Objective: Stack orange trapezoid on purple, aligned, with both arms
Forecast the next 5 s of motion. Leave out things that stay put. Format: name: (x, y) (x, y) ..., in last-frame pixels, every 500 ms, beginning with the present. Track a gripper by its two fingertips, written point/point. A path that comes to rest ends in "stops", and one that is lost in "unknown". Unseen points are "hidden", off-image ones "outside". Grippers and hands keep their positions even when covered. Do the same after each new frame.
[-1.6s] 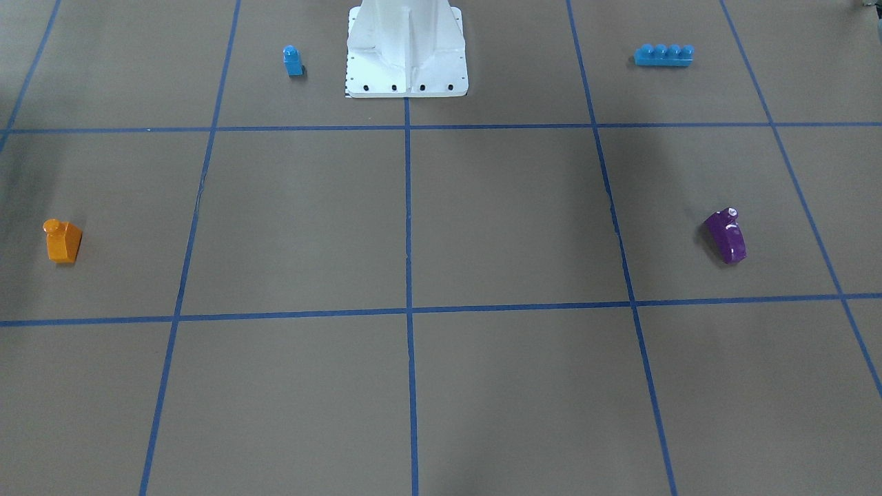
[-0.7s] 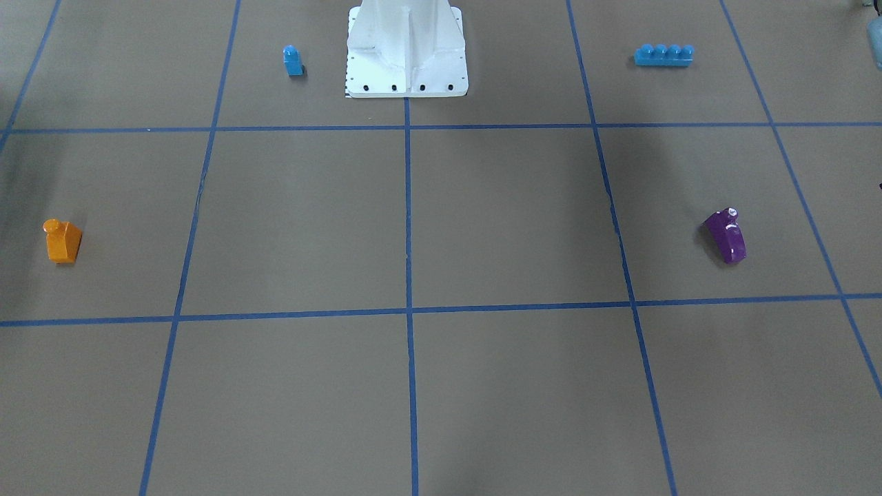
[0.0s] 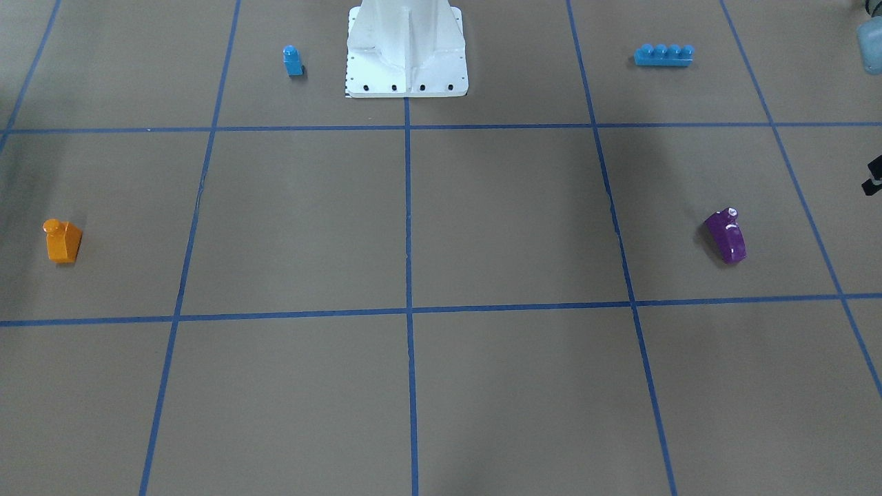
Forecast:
purple trapezoid block: (725, 236) (725, 236) (725, 236) (725, 236) (725, 236) (725, 236) (725, 236) (711, 235) (625, 233) (540, 231) (458, 232)
robot's left gripper: outside/(862, 192) (875, 195)/(823, 193) (848, 197)/(797, 193) (782, 200)/(734, 205) (771, 224)/(727, 230) (757, 229)/(713, 235) (752, 228)/(709, 233) (742, 229)/(711, 233) (701, 231)/(685, 232) (565, 223)/(548, 224) (441, 222)/(423, 221)

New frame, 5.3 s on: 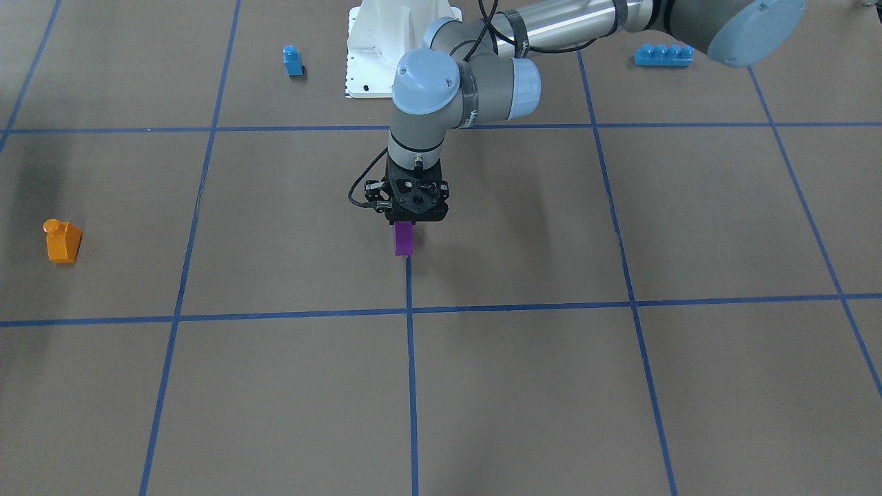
orange trapezoid block: (62, 241) (62, 241) (62, 241) (62, 241) (62, 241) (62, 241) (62, 241) (62, 241) (65, 242) (98, 241) (219, 233)
robot's left gripper: (413, 222)/(395, 222) (421, 228)/(404, 229) (423, 227)/(399, 228) (426, 223)/(378, 223) (423, 223)/(374, 223) (423, 224)/(374, 224) (422, 222)/(372, 223) (423, 222)/(373, 224) (423, 222)/(374, 223) (422, 220)/(371, 221) (455, 218)/(402, 218)
robot's right gripper: outside outside outside outside (64, 265)/(11, 268) (102, 256)/(49, 259) (98, 242)/(46, 245) (92, 237)/(45, 241) (86, 242)/(60, 243) (101, 243)/(82, 245) (226, 249)/(207, 251)

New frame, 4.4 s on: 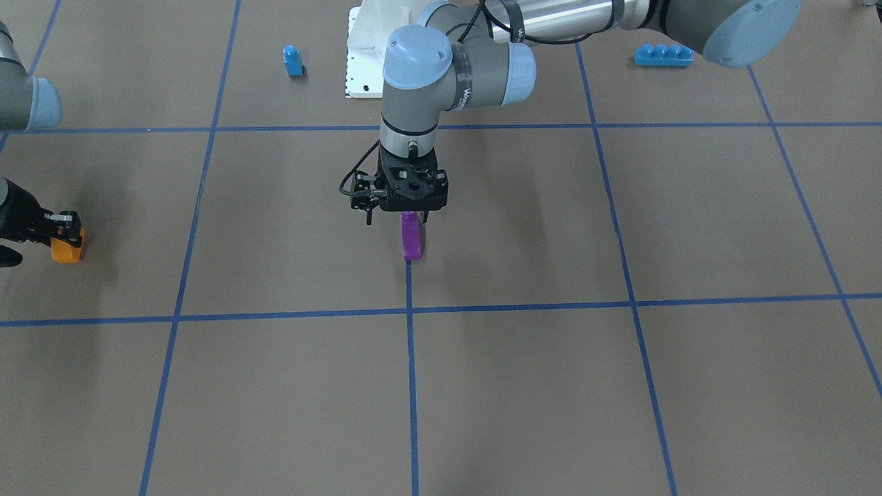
orange trapezoid block: (68, 242) (188, 235) (309, 227) (399, 220) (408, 214) stops
robot's left gripper: (422, 221)/(372, 222) (440, 219)/(388, 219) (527, 229)/(474, 227) (615, 239)/(561, 236) (622, 238)/(568, 236) stops
robot's right gripper: (91, 242)/(73, 243) (182, 253)/(163, 255) (345, 230)/(326, 232) (417, 220)/(399, 221) (424, 214)/(405, 216) stops

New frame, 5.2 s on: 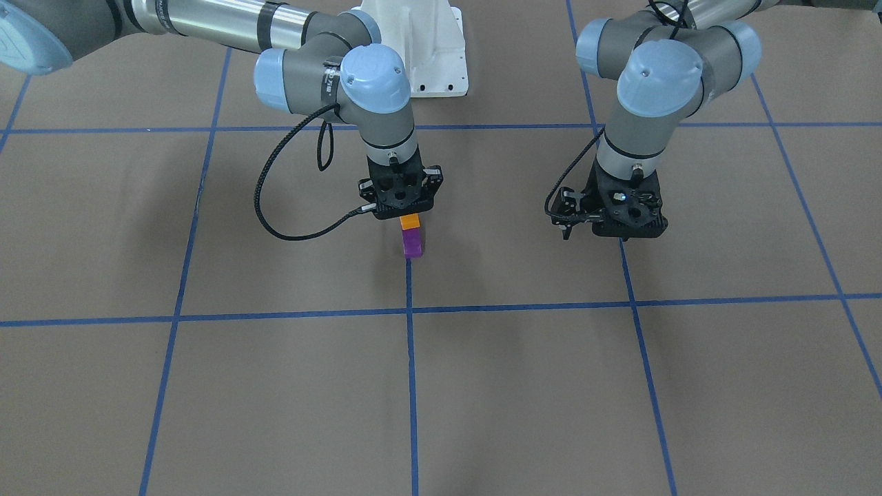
robot's left gripper: (622, 238)/(569, 236) (621, 237)/(568, 236) (621, 237)/(567, 236) (620, 236)/(566, 236) (649, 218)/(595, 217) (746, 208)/(689, 201) (881, 212)/(821, 200) outside/(865, 180) outside/(874, 179) outside outside
robot's right gripper: (422, 208)/(404, 212) (420, 209)/(403, 212) (419, 210)/(401, 213) (433, 203)/(394, 211) (381, 194)/(330, 202) (205, 209)/(147, 221) (25, 204)/outside outside outside stops

